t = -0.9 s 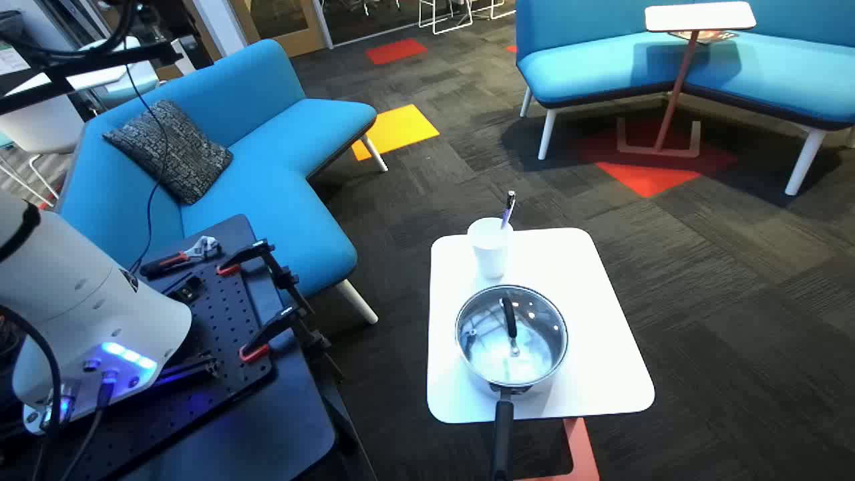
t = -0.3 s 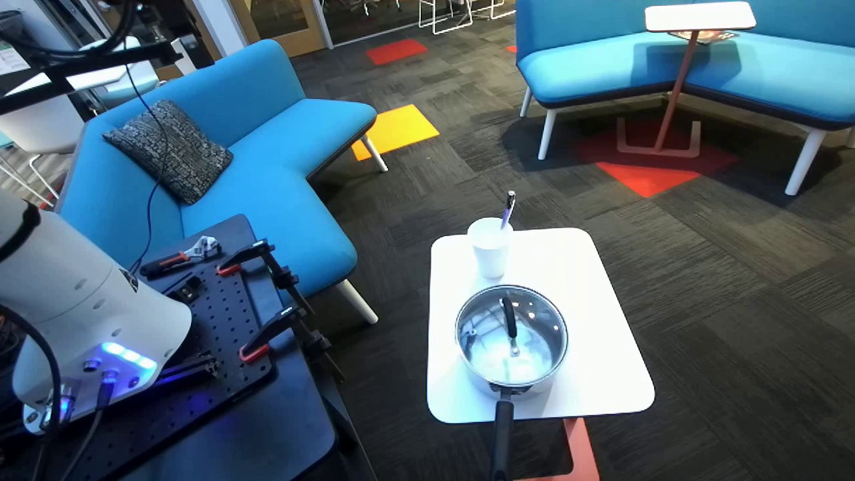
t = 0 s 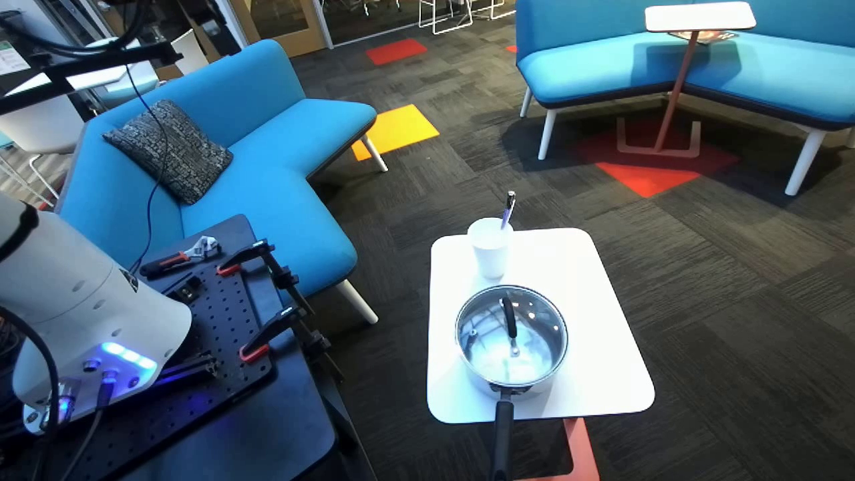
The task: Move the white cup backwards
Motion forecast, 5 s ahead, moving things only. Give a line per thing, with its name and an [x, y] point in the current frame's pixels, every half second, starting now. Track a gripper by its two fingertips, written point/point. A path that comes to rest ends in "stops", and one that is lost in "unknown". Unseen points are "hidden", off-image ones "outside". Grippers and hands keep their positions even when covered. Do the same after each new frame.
white cup: [490, 247] [490, 247] [490, 247] [490, 247] [490, 247] [490, 247] [490, 247] [490, 247] [496, 248] [520, 225] [546, 198]
pen: [505, 219] [505, 219] [505, 219] [505, 219] [505, 219] [505, 219] [505, 219] [505, 219] [512, 220] [535, 194] [561, 163]
gripper: [233, 50]/[237, 51] [313, 51]/[313, 41] [327, 60]/[327, 47] [405, 113]/[412, 81] [456, 178]/[474, 145] [457, 200]/[481, 169] [446, 251]/[478, 224] [463, 261]/[486, 243] [479, 259]/[485, 255] [493, 244]/[494, 243] [530, 205]/[531, 204]

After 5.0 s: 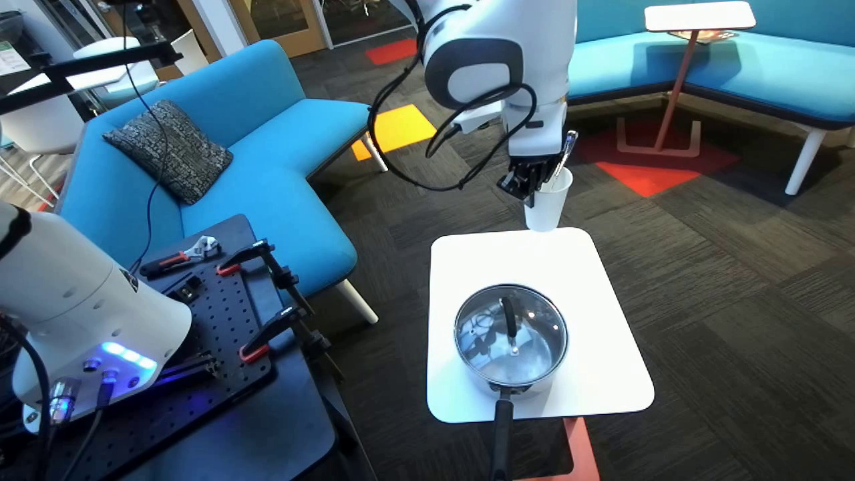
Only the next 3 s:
white cup: [546, 198] [560, 199] [568, 219] [573, 228] stops
pen: [561, 163] [575, 166] [580, 191] [585, 200] stops
gripper: [530, 205]/[531, 204] [544, 203]/[545, 202] [553, 223]/[554, 222] [557, 232]/[558, 232] [555, 241]/[573, 229] [560, 236]/[589, 206] [546, 236]/[558, 197]

